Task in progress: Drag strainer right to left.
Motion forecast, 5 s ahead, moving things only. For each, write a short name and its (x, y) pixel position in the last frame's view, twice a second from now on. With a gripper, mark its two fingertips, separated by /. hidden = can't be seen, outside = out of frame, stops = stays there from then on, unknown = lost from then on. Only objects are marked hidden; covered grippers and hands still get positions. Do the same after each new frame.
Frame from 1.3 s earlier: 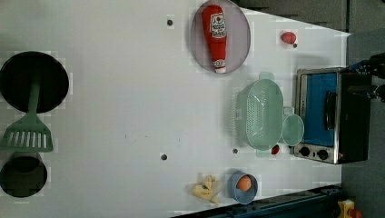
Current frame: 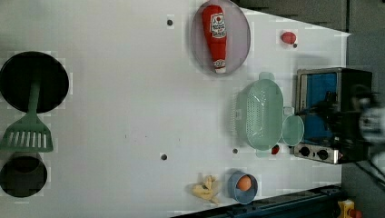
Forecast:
green plastic strainer: (260, 114) (260, 114) (260, 114) (255, 114) (245, 114) (226, 118) (208, 123) (194, 118) (181, 113) (171, 113) (161, 114)
black robot gripper: (297, 113)/(314, 140) (266, 103)/(275, 128) (248, 99)/(248, 124) (245, 101)/(244, 126) (237, 103)/(236, 126) (217, 106)/(219, 130) (197, 109)/(200, 135) (183, 103)/(186, 129) (168, 97)/(171, 124) (157, 97)/(160, 123) (147, 97)/(149, 124)

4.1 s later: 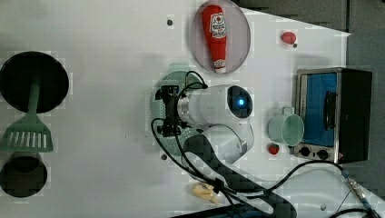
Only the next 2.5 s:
green plastic strainer: (179, 113) (169, 114) (159, 114) (154, 115) stops
black robot gripper: (166, 96)/(168, 123) (156, 97)/(158, 123) (145, 97)/(148, 124) (182, 90)/(184, 119) (278, 75)/(280, 106) (370, 61)/(372, 95)

